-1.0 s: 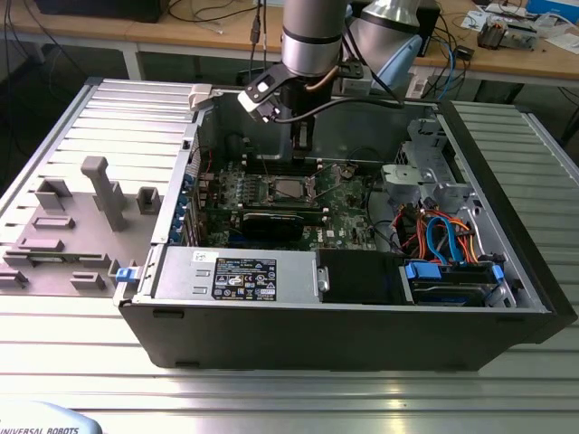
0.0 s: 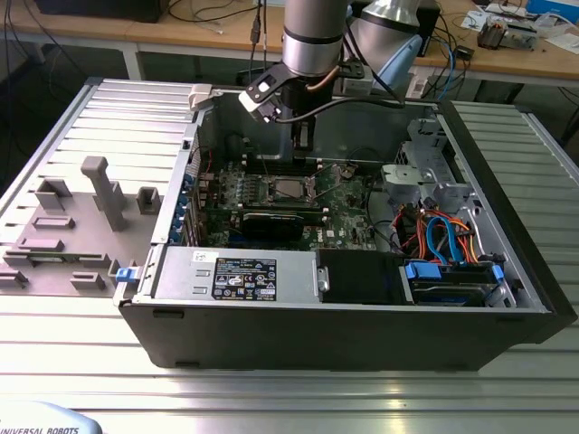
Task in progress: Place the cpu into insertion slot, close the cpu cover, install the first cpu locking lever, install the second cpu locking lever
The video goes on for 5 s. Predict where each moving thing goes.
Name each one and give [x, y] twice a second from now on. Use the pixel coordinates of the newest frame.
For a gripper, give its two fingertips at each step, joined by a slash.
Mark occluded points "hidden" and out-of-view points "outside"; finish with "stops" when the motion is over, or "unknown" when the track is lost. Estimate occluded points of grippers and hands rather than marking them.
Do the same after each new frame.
gripper: [298, 166]/[298, 166] [298, 166]/[298, 166] [298, 163]/[298, 163] [298, 161]/[298, 161] [299, 159]/[299, 159] [299, 159]/[299, 159] [304, 160]/[304, 159] [306, 160]/[306, 160] stops

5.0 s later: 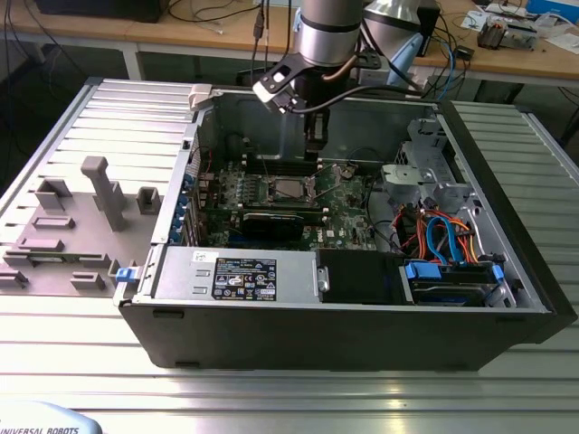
gripper: [310, 160]/[310, 160] [311, 160]/[311, 160] [314, 160]/[314, 160] [316, 160]/[316, 160] [317, 160]/[317, 160] stops

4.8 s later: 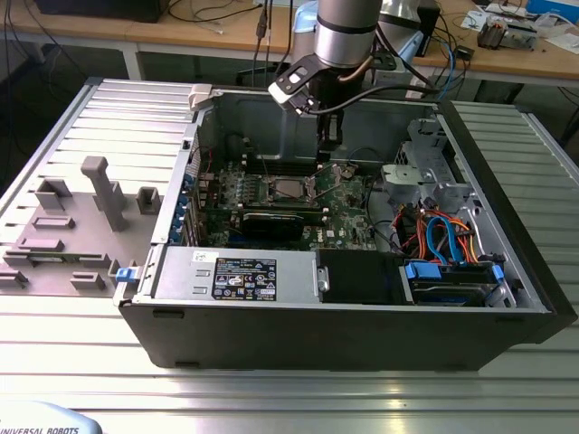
gripper: [322, 161]/[322, 160] [322, 161]/[322, 160] [326, 163]/[326, 163] [339, 168]/[339, 168] [345, 169]/[345, 169] [345, 169]/[345, 169] [345, 169]/[345, 169] [345, 169]/[345, 169] [349, 170]/[349, 170] [350, 172]/[350, 172] [350, 175]/[350, 175]

